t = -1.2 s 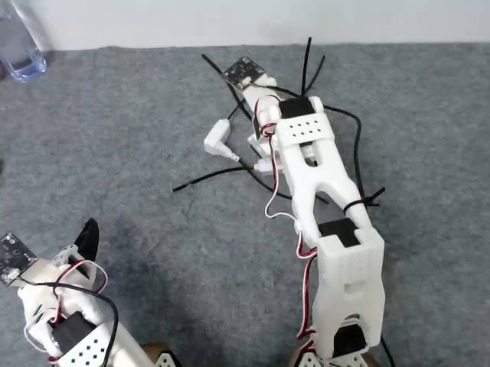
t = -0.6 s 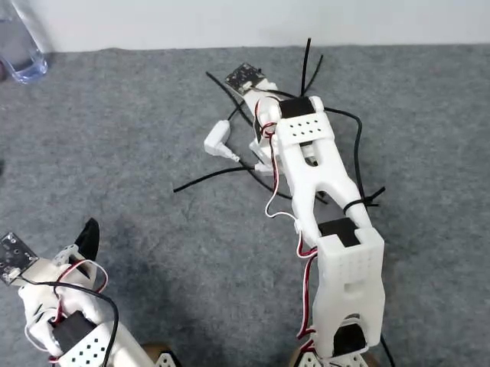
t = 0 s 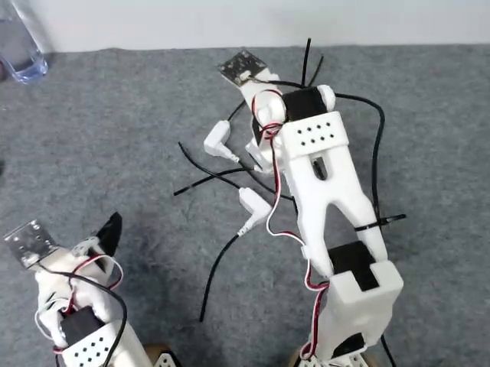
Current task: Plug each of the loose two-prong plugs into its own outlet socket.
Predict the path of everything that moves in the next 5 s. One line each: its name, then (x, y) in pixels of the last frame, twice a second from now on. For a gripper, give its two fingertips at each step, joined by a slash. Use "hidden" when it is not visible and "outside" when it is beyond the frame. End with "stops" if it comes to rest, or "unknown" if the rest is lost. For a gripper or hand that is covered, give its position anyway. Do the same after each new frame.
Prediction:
left gripper: (109, 220)/(117, 213) (132, 221)/(195, 219) (139, 219)/(201, 216) (141, 226)/(201, 219) (139, 237)/(199, 228) (129, 248)/(189, 234) (128, 255)/(188, 239) stops
right gripper: (268, 164)/(296, 147) (296, 176)/(323, 159) (322, 232)/(348, 218) (343, 258)/(365, 251) (339, 265)/(361, 260) (343, 272)/(364, 268) stops

